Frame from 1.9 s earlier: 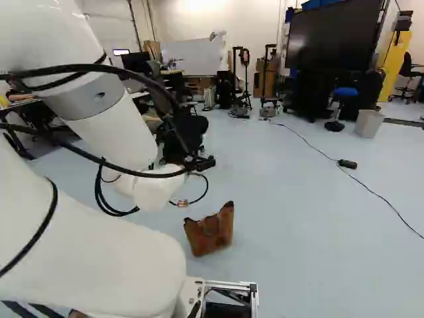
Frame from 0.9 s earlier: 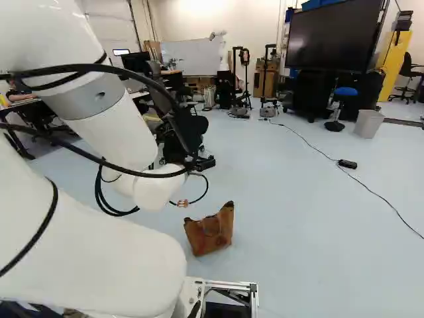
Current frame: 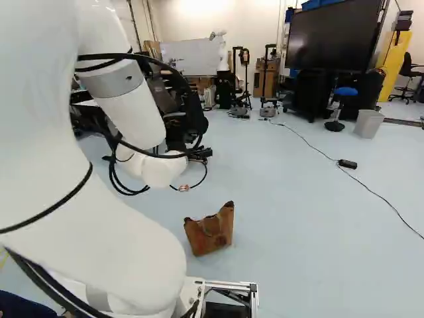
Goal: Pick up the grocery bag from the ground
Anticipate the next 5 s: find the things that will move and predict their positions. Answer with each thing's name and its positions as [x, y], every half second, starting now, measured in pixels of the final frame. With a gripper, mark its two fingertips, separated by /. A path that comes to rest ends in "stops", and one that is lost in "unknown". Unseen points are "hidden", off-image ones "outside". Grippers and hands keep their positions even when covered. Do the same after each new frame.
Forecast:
robot's right gripper: [182, 151]/[210, 151] [183, 157]/[209, 156] [185, 174]/[209, 173] [187, 190]/[211, 191] [188, 195]/[211, 196] [189, 200]/[212, 200] [190, 204]/[212, 205] [191, 206]/[213, 207] [196, 207]/[217, 208] [197, 210]/[217, 213] [199, 211]/[216, 220]

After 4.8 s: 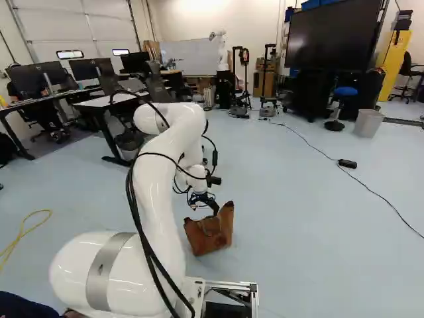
brown paper grocery bag: [210, 231] [210, 231] [210, 231] [210, 232] [210, 232] [210, 232] [210, 230] [209, 227] [209, 224] [209, 220] [208, 216]
robot's right gripper: [198, 211]/[217, 217] [201, 212]/[215, 224] [204, 214]/[212, 230] [205, 218]/[212, 234] [206, 222]/[212, 237] [209, 231]/[209, 232] [208, 229]/[209, 229] [208, 226]/[208, 226] [208, 222]/[208, 222] [207, 218]/[207, 219] [207, 215]/[207, 215]

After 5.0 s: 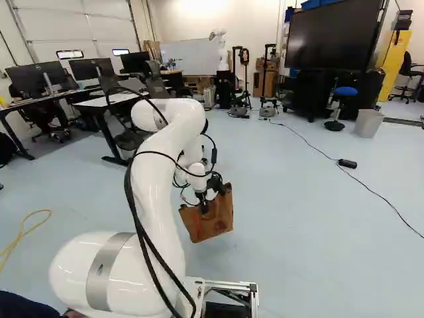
brown paper grocery bag: [208, 216] [207, 212] [207, 210] [207, 209] [207, 208] [207, 206] [207, 204] [207, 202] [207, 200] [207, 196] [206, 188]
robot's right gripper: [207, 215]/[207, 215] [206, 211]/[206, 211] [206, 209]/[206, 209] [206, 208]/[206, 208] [206, 206]/[206, 207] [206, 205]/[207, 205] [207, 203]/[207, 204] [207, 201]/[207, 202] [207, 200]/[207, 201] [207, 198]/[207, 198] [207, 192]/[207, 192]

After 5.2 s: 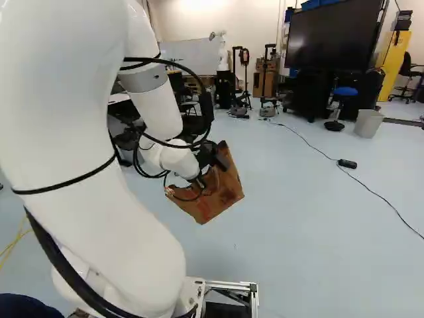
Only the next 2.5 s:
brown paper grocery bag: [206, 184] [204, 174] [203, 164] [201, 155] [199, 150] [198, 148]
robot's right gripper: [206, 188]/[207, 189] [205, 178]/[206, 179] [203, 169]/[204, 169] [201, 162]/[202, 162] [199, 158]/[200, 158] [199, 157]/[200, 157]

